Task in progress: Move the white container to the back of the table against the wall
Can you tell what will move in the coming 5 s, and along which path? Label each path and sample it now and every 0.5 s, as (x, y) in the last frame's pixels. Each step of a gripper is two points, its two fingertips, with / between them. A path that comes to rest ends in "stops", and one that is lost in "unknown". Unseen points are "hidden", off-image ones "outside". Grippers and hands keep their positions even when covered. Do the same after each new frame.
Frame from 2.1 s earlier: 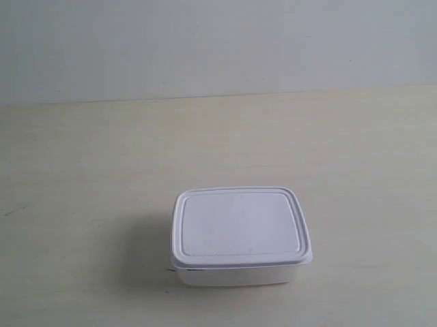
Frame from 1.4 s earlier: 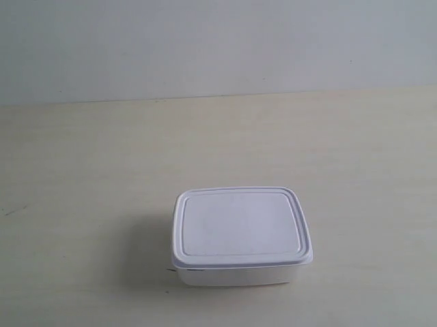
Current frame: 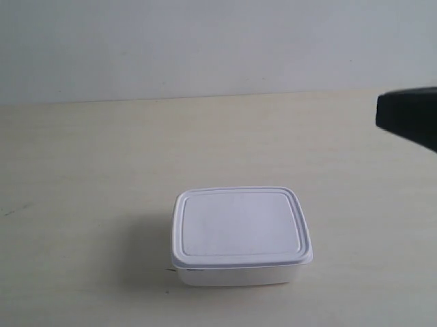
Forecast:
white lidded container: (241, 236) (241, 236) (241, 236) (241, 236) (243, 233) (248, 225) (255, 217) (262, 208) (267, 194) (268, 178) (267, 166)
robot's left gripper: outside (47, 197)/(49, 196) (120, 255)/(121, 255) (166, 289)/(167, 289) (194, 276)/(195, 276) (203, 265)/(205, 265) (214, 264)/(215, 264) (224, 253)/(225, 253) (239, 232)/(240, 232) (246, 218)/(247, 217) (251, 201)/(252, 201)
robot's right gripper: (372, 119)/(374, 118) (354, 235)/(355, 234) (316, 278)/(318, 277) (296, 278)/(297, 278) (298, 275)/(300, 275) (305, 266)/(306, 266) (297, 266)/(298, 266) (291, 262)/(292, 262) (292, 238)/(293, 238) (292, 214)/(293, 214) (292, 192)/(293, 192)

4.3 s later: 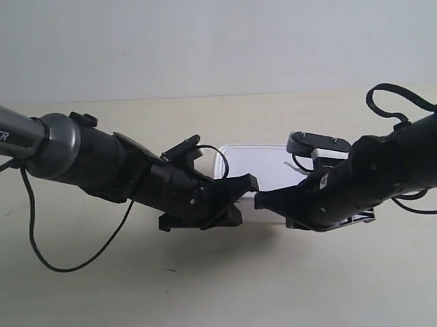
white lidded container: (268, 183) (268, 171) (267, 158) (266, 147) (265, 138) (263, 128) (261, 121) (259, 115) (256, 107) (255, 102) (255, 100)
robot's left gripper: (244, 221)/(245, 221) (249, 209)/(250, 208) (250, 192)/(251, 192) (243, 176)/(244, 176) (243, 170)/(244, 169) (243, 154)/(244, 154) (240, 143)/(240, 143) (230, 151)/(230, 151) (187, 208)/(188, 208) (140, 236)/(141, 235) (89, 251)/(90, 251)
robot's right gripper: (287, 223)/(288, 223) (291, 197)/(292, 197) (293, 179)/(294, 179) (300, 180)/(301, 180) (292, 164)/(293, 164) (284, 153)/(284, 153) (277, 147)/(278, 147) (273, 138)/(274, 138) (256, 126)/(257, 127) (250, 120)/(250, 121) (249, 117)/(250, 117)

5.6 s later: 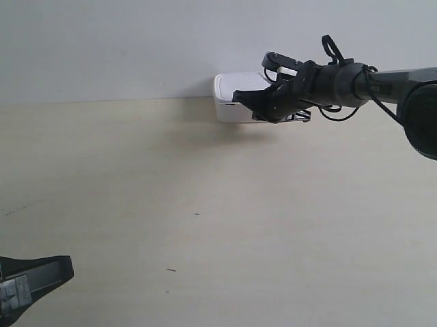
robot's left gripper: (73, 265)/(74, 265) (72, 268)/(73, 268) (67, 262)/(67, 262) (13, 244)/(14, 244) (3, 263)/(3, 263) outside outside outside outside outside outside
robot's right gripper: (255, 116)/(255, 116) (255, 113)/(255, 113) (285, 79)/(286, 79) (364, 74)/(365, 75) outside outside outside outside outside outside outside

